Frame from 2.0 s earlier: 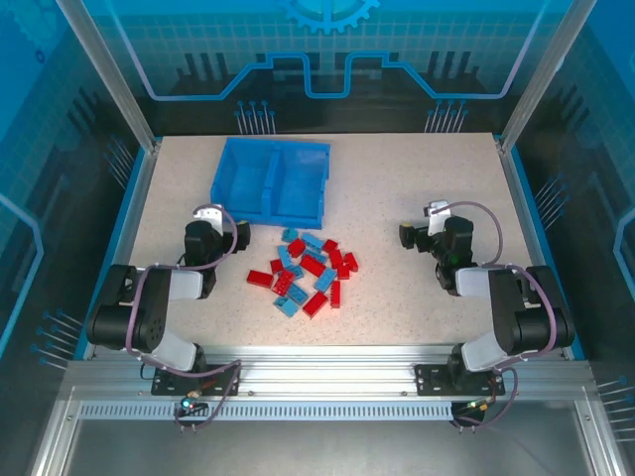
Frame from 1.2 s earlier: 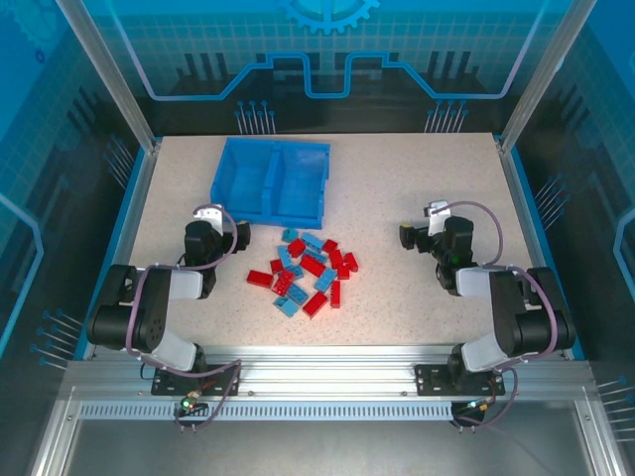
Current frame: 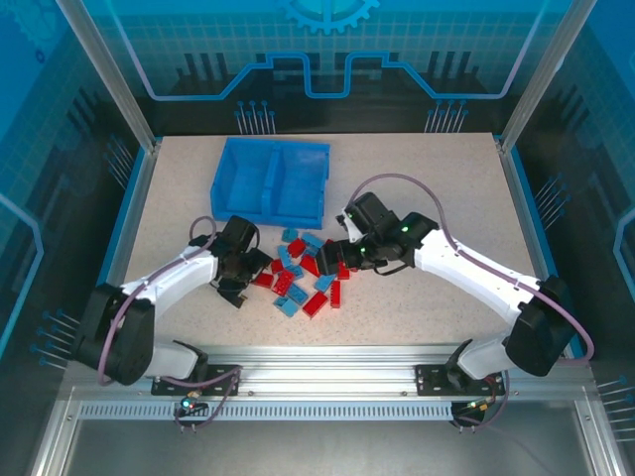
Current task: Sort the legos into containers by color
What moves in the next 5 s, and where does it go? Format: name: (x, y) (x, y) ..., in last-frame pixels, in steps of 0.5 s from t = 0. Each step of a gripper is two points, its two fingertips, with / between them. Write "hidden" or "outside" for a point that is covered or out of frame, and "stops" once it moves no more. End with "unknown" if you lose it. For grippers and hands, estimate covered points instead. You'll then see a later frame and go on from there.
long red brick: (260, 279) (257, 283) hidden (247, 175) stops
robot's left gripper: (245, 297)/(265, 269) (254, 292)/(262, 280) (231, 206)/(241, 198) (235, 178)/(245, 172) (234, 175)/(247, 168) (212, 178)/(234, 173) (222, 230)/(254, 244) (226, 231)/(258, 246) (226, 232)/(258, 246) (223, 230)/(256, 245) (213, 227)/(248, 240)
robot's right gripper: (323, 265)/(356, 260) (316, 272)/(350, 265) (315, 265)/(351, 257) (326, 261)/(363, 255) (331, 260)/(369, 255) (316, 251)/(336, 239) (310, 245)/(323, 235) (306, 244)/(316, 236) (312, 248)/(321, 242) (310, 239)/(316, 235) (289, 175)/(296, 172)

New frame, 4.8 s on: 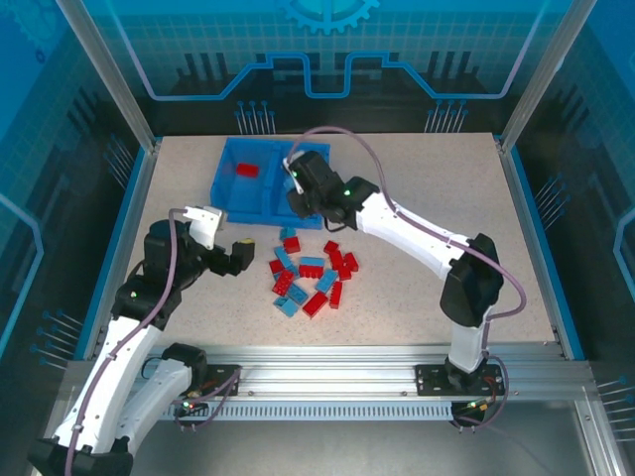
long red brick: (283, 283) (283, 283) (283, 283) (283, 283) (283, 283) (281, 275) hidden hidden (255, 182) stops
robot's left gripper: (215, 227)/(250, 241) (211, 227)/(247, 240) (210, 228)/(246, 238) (254, 256)/(285, 260) (268, 275)/(294, 279) (279, 278)/(289, 280) (262, 218)/(273, 219) (233, 173)/(243, 172) (236, 173)/(251, 170) (230, 170)/(248, 169) (239, 232)/(259, 248)
robot's right gripper: (297, 197)/(303, 193) (290, 189)/(297, 186) (287, 188)/(296, 184) (318, 208)/(337, 195) (326, 256)/(347, 239) (324, 258)/(346, 244) (326, 256)/(349, 243) (335, 250)/(360, 237) (344, 250)/(370, 237) (318, 249)/(343, 237) (286, 250)/(302, 244)

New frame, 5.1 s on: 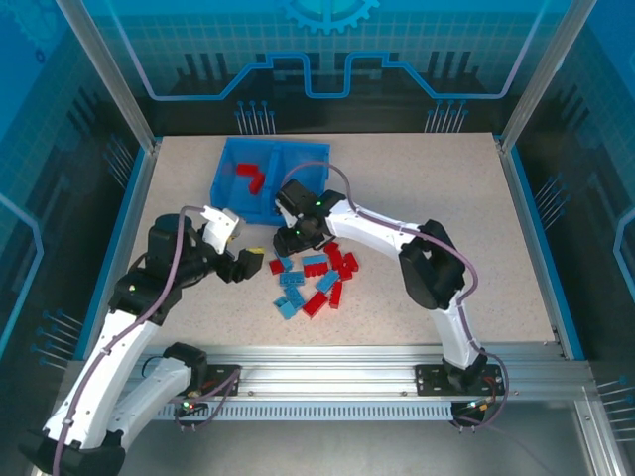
small red brick: (276, 266) (276, 266) (275, 271) (269, 282) (269, 282) (269, 282) (269, 282) (269, 282) (269, 282) (269, 282) hidden
long blue brick: (283, 258) (283, 258) hidden hidden hidden hidden (289, 199) stops
robot's left gripper: (239, 232)/(263, 250) (243, 229)/(270, 254) (244, 228)/(271, 253) (244, 229)/(271, 253) (242, 228)/(270, 253) (238, 228)/(267, 254) (236, 228)/(265, 253) (226, 231)/(261, 234) (244, 282)/(276, 268) (256, 289)/(274, 282) (253, 267)/(261, 264)
robot's right gripper: (282, 250)/(297, 245) (272, 253)/(283, 250) (275, 258)/(284, 254) (286, 269)/(297, 264) (284, 248)/(291, 245) (283, 174)/(290, 172) (283, 189)/(293, 186) (293, 172)/(312, 165) (325, 250)/(352, 235) (319, 257)/(347, 243) (315, 262)/(342, 247)

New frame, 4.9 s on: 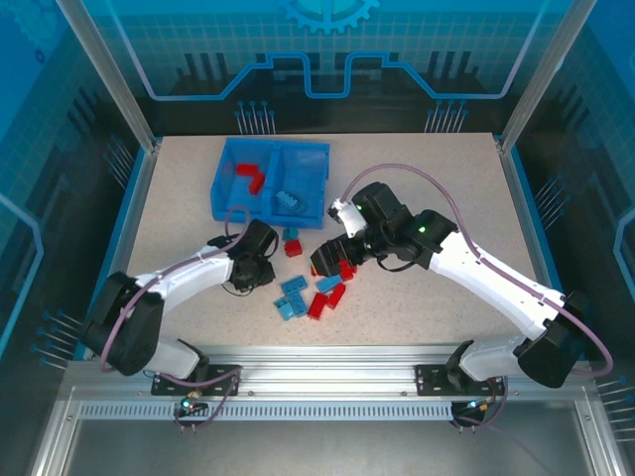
small red brick: hidden hidden (244, 189) (234, 205) (233, 205) (231, 204) (231, 204) hidden (229, 204) stops
robot's left gripper: (256, 281)/(263, 278) (229, 194)/(236, 191) (236, 186)/(248, 181) (233, 194)/(245, 186) (266, 246)/(290, 235) (282, 245)/(306, 237) (283, 253)/(297, 249) (268, 225)/(283, 222) (232, 169)/(245, 163) (233, 179)/(247, 170) (206, 174)/(224, 167)
robot's right gripper: (315, 262)/(343, 247) (316, 259)/(346, 244) (330, 257)/(361, 242) (327, 254)/(358, 239) (325, 253)/(357, 238) (331, 253)/(363, 239) (330, 253)/(363, 239) (329, 253)/(362, 240) (332, 252)/(365, 239) (334, 250)/(368, 239) (293, 232)/(324, 232)

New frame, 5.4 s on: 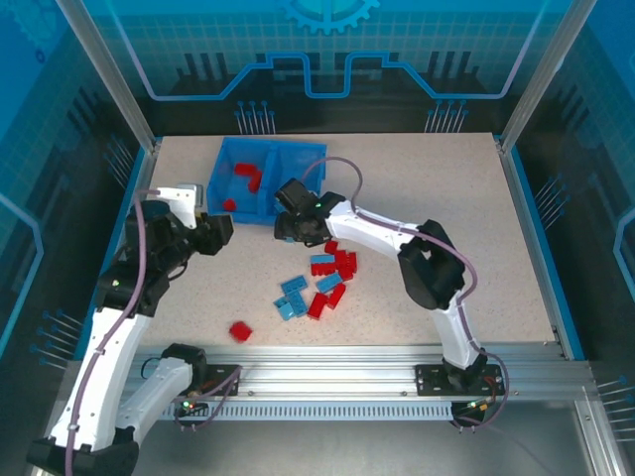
square red brick: (240, 331) (233, 346) (229, 352) (228, 352) (230, 352) (232, 351) (229, 243) (239, 182) (230, 196) stops
small blue brick: (290, 234) hidden hidden hidden hidden hidden hidden hidden hidden (292, 171) (292, 170)
robot's left gripper: (207, 215)/(228, 216) (206, 229)/(232, 221) (204, 258)/(233, 241) (211, 339)/(246, 326) (217, 356)/(243, 348) (225, 350)/(236, 347) (216, 237)/(225, 230) (231, 184)/(242, 174) (231, 176)/(246, 163) (245, 201)/(268, 196) (276, 275)/(307, 282)
robot's right gripper: (283, 231)/(306, 234) (281, 236)/(302, 239) (286, 239)/(295, 239) (281, 231)/(290, 230) (281, 228)/(290, 228) (281, 220)/(291, 219) (294, 196)/(304, 196) (280, 174)/(289, 173) (277, 175)/(297, 173) (308, 177)/(333, 170) (345, 249)/(373, 238)

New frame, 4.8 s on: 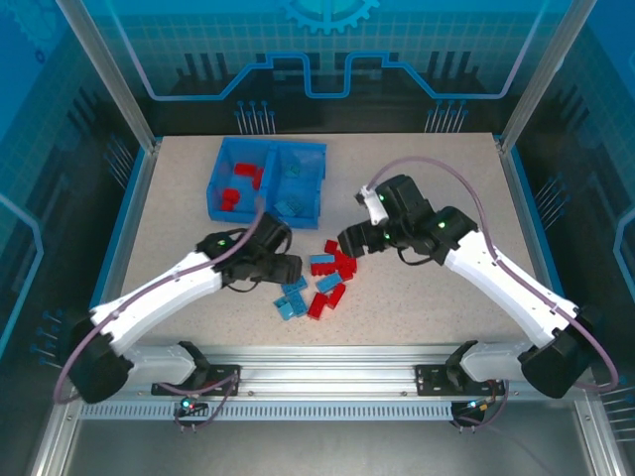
long blue brick: (294, 285) (294, 285) (287, 275) (288, 227) hidden (294, 182) stops
robot's left gripper: (267, 265)/(293, 269) (282, 280)/(308, 290) (277, 277)/(289, 279) (282, 219)/(293, 219) (283, 172)/(295, 170) (282, 169)/(300, 165) (278, 220)/(301, 216) (300, 267)/(335, 263) (309, 270)/(337, 268) (308, 270)/(329, 270) (289, 226)/(312, 223)
robot's right gripper: (344, 240)/(372, 228) (348, 250)/(375, 239) (348, 248)/(377, 239) (355, 240)/(385, 233) (370, 239)/(401, 235) (370, 242)/(401, 238) (358, 246)/(389, 244) (371, 248)/(403, 253) stops

